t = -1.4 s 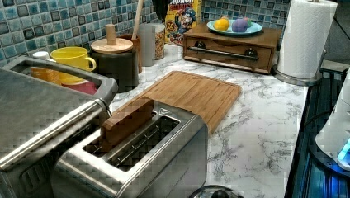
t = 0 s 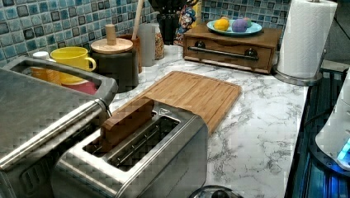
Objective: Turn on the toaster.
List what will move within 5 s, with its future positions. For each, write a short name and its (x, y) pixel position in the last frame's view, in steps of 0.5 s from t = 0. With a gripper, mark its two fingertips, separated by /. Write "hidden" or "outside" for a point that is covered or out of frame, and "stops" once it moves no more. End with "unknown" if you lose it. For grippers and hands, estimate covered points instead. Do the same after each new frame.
brown toast slice: (127, 127) (127, 127) (127, 127) (127, 127) (127, 127) (127, 128) (128, 135) (128, 142) (127, 144) (126, 145) (125, 147)
black robot gripper: (170, 44)/(169, 42) (173, 58)/(172, 56) (183, 90)/(184, 88) (188, 95)/(189, 93) (180, 102)/(183, 99) (182, 114)/(185, 111) (181, 121)/(184, 118) (180, 128)/(183, 125) (179, 131)/(182, 128) (178, 132)/(181, 130) (178, 134)/(180, 131)

